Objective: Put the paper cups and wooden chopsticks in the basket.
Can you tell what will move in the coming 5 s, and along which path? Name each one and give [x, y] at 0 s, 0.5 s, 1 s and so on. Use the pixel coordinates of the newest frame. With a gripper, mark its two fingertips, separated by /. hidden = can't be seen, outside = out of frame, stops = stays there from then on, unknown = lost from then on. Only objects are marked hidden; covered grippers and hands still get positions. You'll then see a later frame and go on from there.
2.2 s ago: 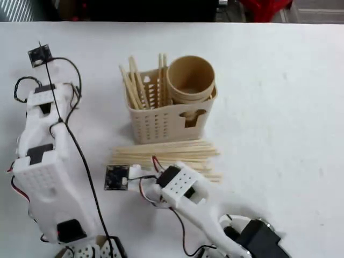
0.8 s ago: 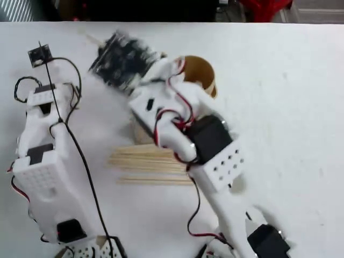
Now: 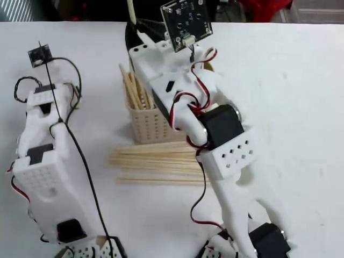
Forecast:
beige plastic basket: [169, 106] [169, 106] [171, 110] [173, 114] [170, 115] [162, 117] [160, 111] [147, 101] [143, 100] stops
stack of brown paper cups: [190, 81] [190, 81] [193, 90] [198, 102] [196, 103] [191, 105] [186, 96] [165, 73] [160, 67] stops
wooden chopstick: [136, 38] [140, 74] [143, 104] [144, 118] [143, 125] [141, 140] [141, 134] [122, 100] [116, 91] stops
right gripper: [131, 21]/[136, 20] [132, 26]/[151, 22] [147, 66]/[170, 58] [170, 123]/[185, 112] [170, 125]/[183, 114] [166, 126]/[178, 113] [156, 108]/[169, 95] [142, 86]/[156, 74] [144, 79]/[158, 66] [150, 149]/[156, 133] [157, 179]/[159, 163]

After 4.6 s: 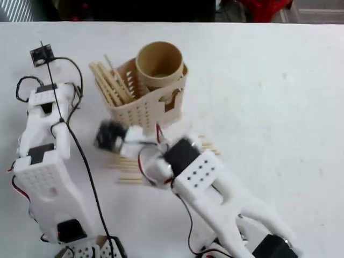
wooden chopstick: [169, 181] [169, 181] [169, 185] [169, 188] [169, 189] [168, 183] [166, 168] [166, 162] [168, 157] [171, 152] [141, 100]
right gripper: [152, 166]/[155, 149] [158, 183]/[159, 167] [160, 180]/[162, 165] [162, 172]/[165, 157] [158, 185]/[159, 170] [157, 182]/[158, 167] [159, 166]/[161, 155] [159, 159]/[160, 153] [161, 155]/[162, 150] [163, 151]/[165, 147] [138, 103]/[141, 99]

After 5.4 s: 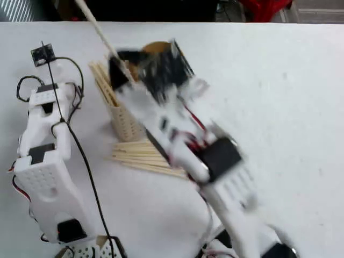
wooden chopstick: [111, 49] [99, 46] [102, 53] [112, 90] [114, 97] stops
right gripper: [111, 55]/[116, 52] [95, 46]/[100, 42] [94, 43]/[102, 39] [99, 52]/[119, 41] [140, 132]/[150, 116] [158, 170]/[163, 155] [160, 171]/[165, 158] [161, 167]/[165, 155] [161, 163]/[165, 153] [161, 166]/[165, 154] [161, 158]/[163, 150]

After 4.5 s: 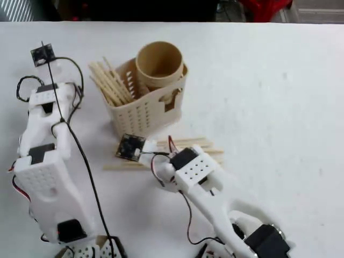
wooden chopstick: [164, 151] [164, 150] [164, 149] [164, 149] [164, 149] [164, 149] [164, 149] [164, 149] [164, 149] [164, 148] [166, 140]
wooden chopstick: [154, 167] [160, 163] [162, 161] [162, 161] [162, 161] [162, 163] [162, 164] [162, 164] [162, 164] [162, 165] [162, 175]
left gripper: [61, 89]/[67, 88] [61, 89]/[67, 88] [61, 89]/[67, 88] [56, 90]/[62, 89] [54, 91]/[59, 90] [54, 91]/[59, 90] [53, 91]/[59, 90] [49, 93]/[54, 91] [45, 94]/[50, 92] stops
right gripper: [161, 167]/[165, 154] [161, 159]/[164, 151] [165, 157]/[167, 147] [157, 163]/[160, 151] [153, 165]/[156, 153] [153, 162]/[155, 151] [152, 160]/[155, 149] [153, 160]/[156, 149] [154, 161]/[157, 150] [157, 152]/[159, 146] [161, 141]/[163, 136]

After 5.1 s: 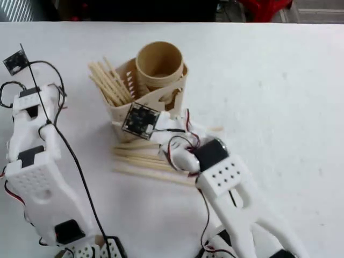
wooden chopstick: [167, 137] [164, 102] [116, 43] hidden [118, 89] stops
wooden chopstick: [164, 159] [163, 174] [152, 196] [152, 196] [152, 196] [152, 196] hidden hidden [157, 180] [157, 180] [153, 153]
right gripper: [162, 138]/[164, 133] [150, 91]/[154, 87] [98, 20]/[104, 18] [84, 28]/[105, 15] [109, 74]/[121, 59] [134, 177]/[135, 162] [144, 195]/[144, 182] [146, 189]/[147, 180] [148, 182]/[149, 177] [149, 179]/[150, 175] [138, 147]/[141, 144]

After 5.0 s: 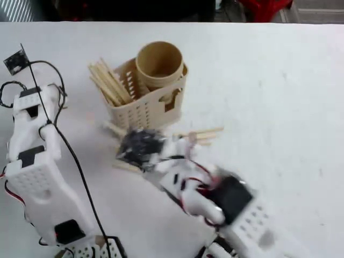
wooden chopstick: [153, 153] [86, 54] [94, 48] hidden [117, 89] stops
wooden chopstick: [162, 174] [162, 174] [162, 174] [162, 174] [162, 174] [162, 174] [162, 174] [162, 174] [159, 163] [144, 122] [127, 73]
left gripper: [46, 93]/[51, 91] [46, 93]/[51, 91] [46, 93]/[51, 91] [46, 93]/[51, 91] [46, 93]/[51, 91] [46, 93]/[51, 91] [46, 93]/[52, 91] [54, 89]/[59, 88] stops
right gripper: [138, 147]/[141, 144] [76, 48]/[81, 42] [83, 40]/[89, 33] [94, 61]/[103, 49] [136, 146]/[141, 134] [148, 168]/[151, 157] [153, 175]/[155, 169] [154, 174]/[155, 170] [154, 164]/[156, 160] [139, 119]/[142, 116] [121, 66]/[125, 64]

